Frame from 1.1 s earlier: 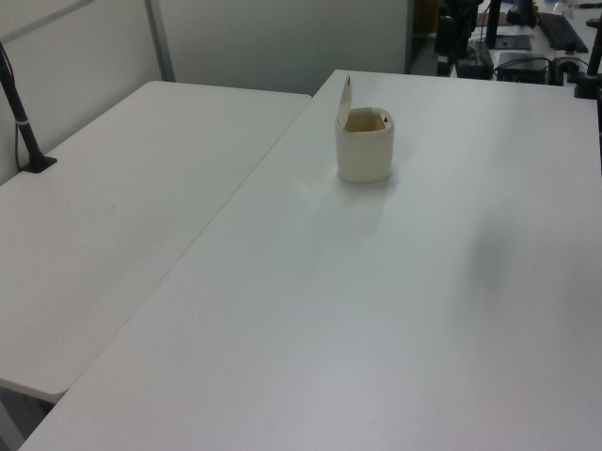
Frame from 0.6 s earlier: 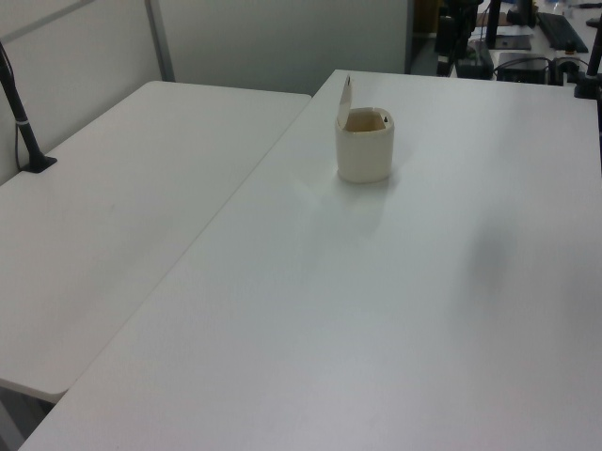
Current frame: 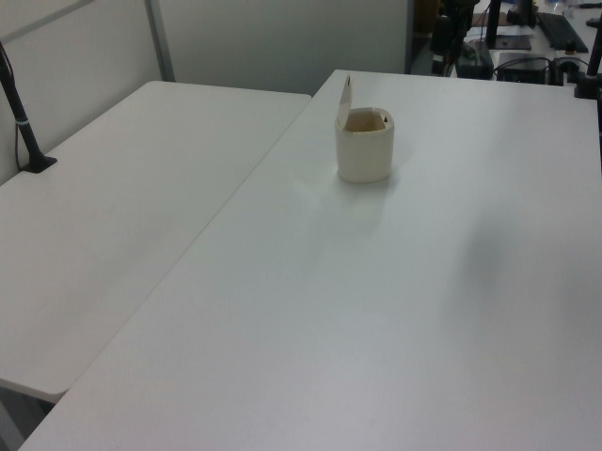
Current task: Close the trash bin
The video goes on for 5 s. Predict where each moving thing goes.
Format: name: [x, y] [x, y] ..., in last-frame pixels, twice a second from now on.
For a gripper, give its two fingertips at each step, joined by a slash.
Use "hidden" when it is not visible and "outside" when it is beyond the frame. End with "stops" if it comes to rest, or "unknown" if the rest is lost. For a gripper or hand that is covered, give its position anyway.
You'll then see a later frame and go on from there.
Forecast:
cream trash bin lid: [345, 101] [345, 101] [345, 101] [345, 101] [345, 101] [346, 101] [352, 105] [359, 111] [364, 119] stops
gripper: [452, 57]/[436, 72] [416, 55]/[401, 61] [358, 52]/[357, 52] [332, 64]/[331, 64] [341, 67]/[341, 67] [345, 71]/[345, 71] [352, 78]/[351, 78] [367, 93]/[367, 93] [379, 112]/[379, 112] [382, 111]/[382, 111] [413, 67]/[411, 67]

